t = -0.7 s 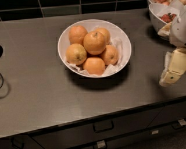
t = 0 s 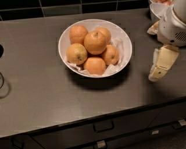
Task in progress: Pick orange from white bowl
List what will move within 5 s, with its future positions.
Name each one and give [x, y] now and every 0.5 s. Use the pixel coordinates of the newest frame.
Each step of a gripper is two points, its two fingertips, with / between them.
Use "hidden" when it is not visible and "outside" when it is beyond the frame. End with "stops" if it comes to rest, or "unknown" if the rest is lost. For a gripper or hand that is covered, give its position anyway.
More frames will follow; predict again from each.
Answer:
robot gripper: [152, 79]/[148, 32] [139, 74]/[133, 31] [132, 70]/[126, 29] [129, 65]/[122, 24] [122, 58]/[112, 18] [114, 54]/[102, 16] [108, 54]/[96, 18] [104, 55]/[93, 22] [100, 56]/[90, 26] [98, 57]/[90, 30] [97, 57]/[90, 32]

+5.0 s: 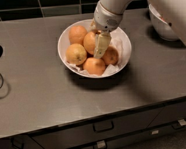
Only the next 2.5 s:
orange: [95, 43] [95, 43] [95, 43] [97, 43] [98, 40] [98, 37]
robot gripper: [97, 57]/[90, 32] [95, 55]/[91, 33] [95, 54]/[91, 33] [98, 54]/[92, 32] [99, 51]/[92, 28] [99, 49]/[92, 25]

